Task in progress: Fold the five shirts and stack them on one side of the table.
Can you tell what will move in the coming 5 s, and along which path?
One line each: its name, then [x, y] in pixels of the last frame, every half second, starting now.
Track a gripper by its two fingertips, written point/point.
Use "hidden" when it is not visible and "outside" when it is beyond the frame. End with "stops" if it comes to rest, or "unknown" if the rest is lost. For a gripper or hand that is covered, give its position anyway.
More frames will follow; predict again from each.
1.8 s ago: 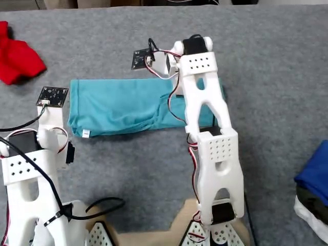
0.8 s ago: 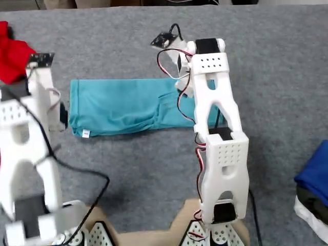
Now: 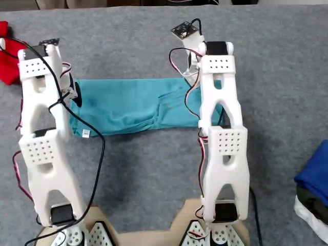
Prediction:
teal shirt: [147, 106] [147, 106] [147, 106] [147, 106] [123, 104] [120, 104] [129, 104] [136, 105] [139, 105] [141, 105] [142, 105]
left gripper: [64, 109]/[80, 107] [67, 113]/[81, 113] [70, 114]/[84, 114] [74, 112]/[79, 111] [48, 92]/[52, 91] [68, 85]/[73, 84] [121, 85]/[126, 86] [148, 83]/[155, 84] [137, 77]/[148, 77] [125, 70]/[141, 70] [107, 80]/[122, 80]
right gripper: [209, 91]/[205, 93] [209, 92]/[205, 94] [209, 92]/[205, 94] [209, 92]/[205, 94] [238, 85]/[233, 86] [249, 84]/[244, 84] [249, 87]/[244, 87] [249, 89]/[243, 89] [249, 89]/[243, 89] [249, 89]/[243, 89] [235, 89]/[230, 89]

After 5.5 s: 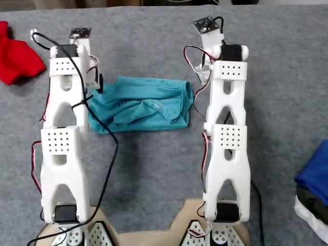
teal shirt: [142, 105] [142, 105] [142, 105] [143, 104] [147, 103] [153, 104] stops
left gripper: [86, 94]/[100, 94] [92, 93]/[105, 91] [95, 93]/[103, 92] [104, 89]/[109, 89] [132, 84]/[137, 85] [166, 96]/[171, 97] [170, 103]/[177, 105] [128, 63]/[153, 57] [106, 70]/[126, 67] [79, 82]/[94, 79] [48, 95]/[57, 93]
right gripper: [219, 89]/[214, 90] [219, 89]/[214, 90] [219, 89]/[214, 90] [222, 87]/[217, 88] [229, 85]/[224, 86] [238, 86]/[233, 87] [239, 86]/[234, 87] [239, 86]/[234, 87] [199, 85]/[194, 87] [179, 85]/[173, 87] [171, 87]/[164, 88]

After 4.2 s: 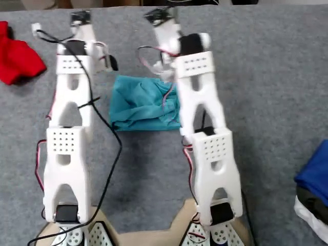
left gripper: [97, 73]/[116, 71] [66, 87]/[79, 85] [35, 101]/[42, 98] [33, 128]/[39, 126] [33, 131]/[38, 129] [33, 132]/[39, 130] [35, 135]/[41, 134] stops
right gripper: [183, 85]/[178, 87] [176, 86]/[169, 87] [169, 87]/[160, 88] [161, 91]/[154, 91] [165, 88]/[161, 89] [176, 79]/[171, 80] [182, 69]/[177, 69] [188, 71]/[182, 72] [192, 101]/[185, 102] [182, 117]/[174, 120] [174, 120]/[167, 123]

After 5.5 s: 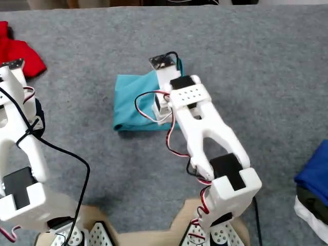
right gripper: [176, 116]/[170, 118] [178, 118]/[171, 120] [178, 120]/[172, 122] [175, 114]/[171, 116] [177, 121]/[172, 123] [174, 119]/[169, 121] [172, 117]/[166, 119] [174, 119]/[168, 121] [176, 121]/[171, 123] [184, 121]/[179, 123] [196, 118]/[190, 119]

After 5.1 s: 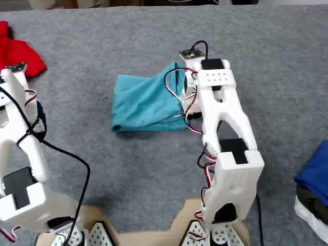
right gripper: [198, 117]/[193, 118] [200, 118]/[190, 119] [192, 107]/[180, 110] [182, 115]/[171, 118] [177, 116]/[172, 118] [185, 109]/[179, 111] [187, 109]/[181, 111] [179, 113]/[171, 115] [184, 116]/[172, 119] [177, 118]/[165, 122] [177, 118]/[165, 122]

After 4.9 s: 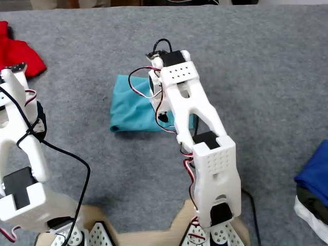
teal shirt: [153, 101] [153, 102] [152, 102] [152, 102] [152, 102] [152, 102] [152, 102] [152, 102] [154, 102] [158, 101] [160, 101]
right gripper: [177, 118]/[165, 122] [178, 116]/[168, 119] [180, 114]/[172, 116] [181, 111]/[176, 112] [181, 117]/[172, 119] [180, 121]/[168, 125] [177, 124]/[167, 127] [173, 124]/[167, 126] [183, 118]/[177, 119] [198, 116]/[191, 117] [201, 120]/[194, 121]

